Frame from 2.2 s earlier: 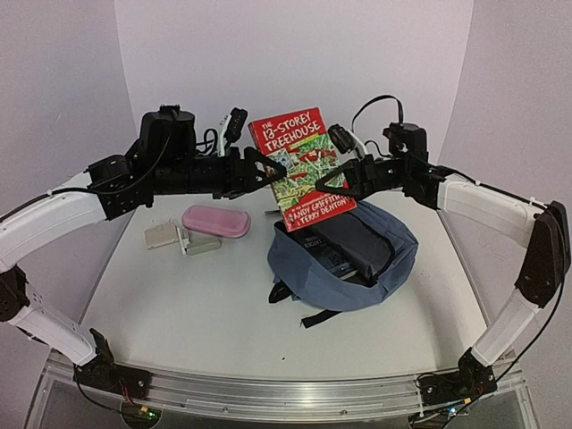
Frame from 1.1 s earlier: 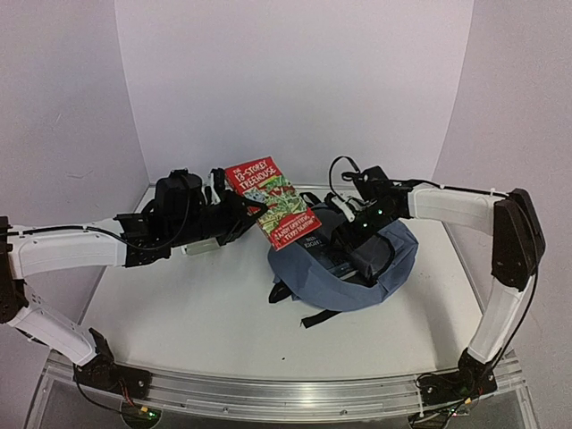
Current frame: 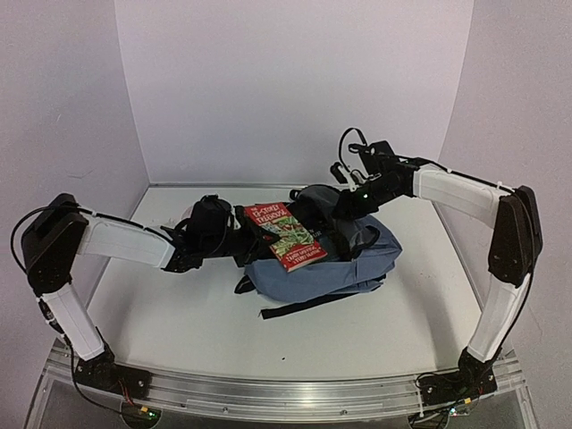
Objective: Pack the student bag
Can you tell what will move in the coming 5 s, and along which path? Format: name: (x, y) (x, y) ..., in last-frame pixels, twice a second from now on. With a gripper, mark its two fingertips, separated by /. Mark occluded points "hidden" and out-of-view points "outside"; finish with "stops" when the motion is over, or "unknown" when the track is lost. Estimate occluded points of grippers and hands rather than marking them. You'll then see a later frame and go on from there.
red Treehouse book: (284, 236) (313, 232) (321, 234) (325, 236) (328, 237) (337, 236) (356, 233) hidden hidden hidden hidden
pink pencil case: (216, 221) (216, 221) (216, 221) (216, 221) (216, 221) (216, 221) (216, 221) (216, 221) (221, 223) (246, 254) (252, 289)
blue backpack: (323, 250) (323, 250) (319, 250) (318, 250) (318, 250) (326, 250) (347, 248) (357, 248) stops
dark Nineteen Eighty-Four book: (308, 243) (308, 247) (307, 248) (307, 248) (308, 248) (316, 247) (335, 244) (344, 244) stops
robot's left gripper: (276, 242)/(278, 238) (320, 233)/(322, 230) (329, 241)/(332, 235) (311, 243)/(323, 228) (327, 239)/(330, 236) (300, 230)/(323, 214) (207, 204)/(234, 182) (174, 203)/(200, 188) (186, 213)/(211, 206) (225, 229)/(247, 230) (220, 266)/(247, 270)
robot's right gripper: (333, 215)/(333, 215) (331, 214)/(331, 214) (329, 213)/(329, 213) (332, 213)/(332, 213) (333, 215)/(333, 215) (349, 217)/(349, 217) (375, 217)/(375, 217) (379, 219)/(398, 218) (381, 187)/(404, 185) (374, 196)/(391, 196) (333, 243)/(346, 233)

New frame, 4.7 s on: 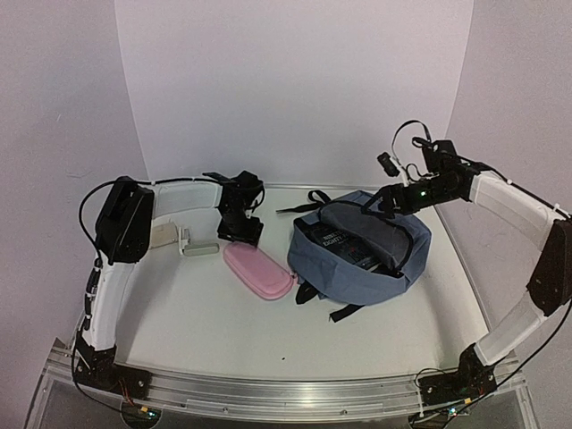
pink pencil case: (258, 270) (248, 299) (248, 299) (251, 297) (267, 285) (263, 289) (259, 294) (256, 297) (256, 297) (256, 297) (265, 273)
robot's left gripper: (235, 243)/(255, 247) (219, 264)/(251, 259) (204, 313)/(230, 292) (234, 305)/(254, 288) (257, 281)/(274, 274) (249, 270)/(261, 266) (246, 272)/(257, 277) (248, 277)/(285, 287) (221, 288)/(251, 278) (239, 293)/(261, 283) (244, 293)/(249, 290)
robot's right gripper: (362, 211)/(378, 208) (315, 256)/(328, 243) (269, 282)/(278, 274) (272, 289)/(277, 285) (272, 292)/(279, 287) (265, 285)/(279, 278) (301, 209)/(320, 206) (309, 230)/(329, 228) (276, 289)/(292, 280) (276, 310)/(290, 302) (274, 307)/(286, 299)

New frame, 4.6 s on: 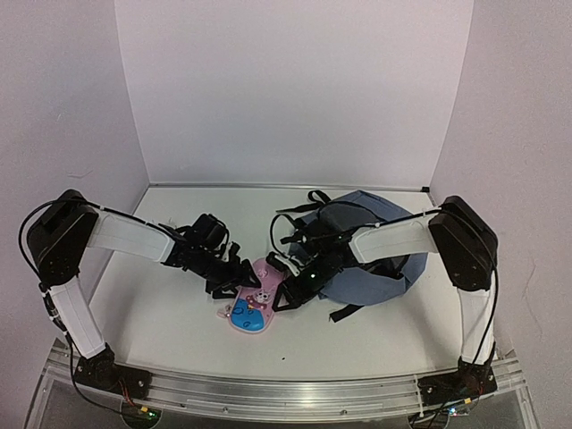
pink pencil case: (256, 297) (267, 267) (279, 237) (294, 217) (315, 228) (313, 241) (307, 249) stops
blue backpack: (358, 248) (358, 248) (358, 248) (358, 248) (354, 249) (338, 253) (323, 255) stops
dark Nineteen Eighty-Four book: hidden hidden hidden (345, 245) (342, 247) (327, 254) (306, 260) stops
robot's left gripper: (240, 295)/(260, 286) (247, 291)/(248, 290) (236, 251)/(238, 249) (285, 222)/(288, 219) (300, 227)/(302, 224) (300, 242)/(302, 238) (292, 251)/(294, 248) (298, 251)/(303, 244) (281, 242)/(307, 221) (235, 225)/(267, 201) (225, 234)/(257, 211)
robot's right gripper: (275, 309)/(287, 300) (273, 304)/(285, 296) (275, 253)/(291, 241) (347, 228)/(368, 216) (361, 238)/(362, 238) (340, 231)/(340, 231) (333, 220)/(333, 220) (330, 220)/(331, 220) (320, 211)/(336, 213) (346, 221)/(359, 221) (352, 240)/(357, 240)

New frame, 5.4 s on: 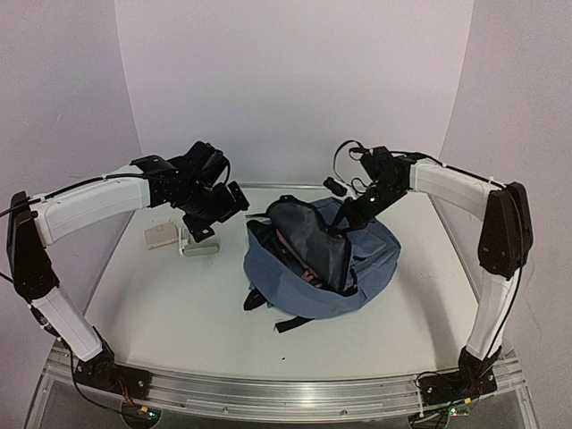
blue backpack: (321, 258) (321, 262) (322, 263) (326, 267) (322, 270) (322, 271) (322, 271) (327, 276) (313, 274) (299, 273) (300, 271)
robot's left gripper: (214, 232)/(245, 209) (210, 235)/(242, 214) (235, 247)/(265, 236) (276, 290)/(280, 290) (262, 278)/(283, 273) (229, 245)/(247, 234) (252, 246)/(267, 237) (281, 267)/(286, 265) (267, 246)/(269, 245) (237, 218)/(254, 210) (231, 286)/(246, 280)
robot's right gripper: (330, 233)/(330, 233) (300, 283)/(309, 271) (342, 243)/(355, 237) (352, 262)/(366, 254) (349, 247)/(362, 236) (330, 221)/(342, 212) (333, 246)/(345, 237) (344, 257)/(357, 247) (330, 281)/(341, 270) (311, 255)/(324, 247) (349, 251)/(364, 244)

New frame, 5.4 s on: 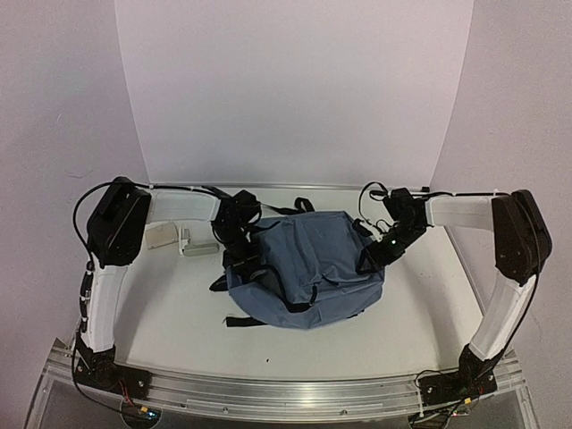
blue backpack: (303, 270) (310, 256) (310, 256) (310, 256) (309, 256) (309, 256) (315, 256) stops
robot's left gripper: (254, 279)/(261, 276) (237, 232)/(255, 227) (291, 271)/(305, 273) (295, 277)/(309, 281) (292, 282)/(298, 284) (281, 281)/(281, 281) (260, 262)/(282, 263) (224, 248)/(244, 240) (271, 231)/(272, 231) (275, 250)/(278, 249) (242, 253)/(262, 245)
robot's right gripper: (358, 272)/(372, 263) (360, 255)/(373, 248) (365, 260)/(379, 252) (368, 275)/(383, 266) (369, 280)/(379, 273) (377, 277)/(377, 277) (383, 275)/(393, 268) (378, 245)/(392, 235) (373, 239)/(386, 231) (365, 235)/(377, 229) (322, 219)/(334, 213)

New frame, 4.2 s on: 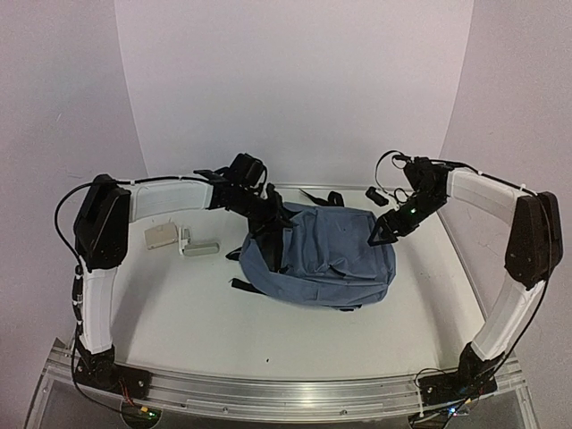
robot's left gripper: (291, 228)/(291, 227) (251, 259)/(262, 254) (216, 231)/(233, 221) (228, 247)/(240, 241) (239, 250)/(253, 240) (240, 253)/(247, 248) (247, 248)/(248, 247) (232, 240)/(235, 237) (243, 228)/(256, 223) (270, 292)/(277, 294) (264, 289)/(282, 293)
robot's right gripper: (370, 243)/(382, 237) (349, 227)/(361, 221) (300, 220)/(311, 215) (273, 232)/(281, 229) (261, 251)/(267, 249) (262, 255)/(269, 252) (261, 255)/(268, 251) (257, 259)/(271, 251) (288, 247)/(300, 236) (334, 292)/(343, 281) (349, 295)/(357, 280)

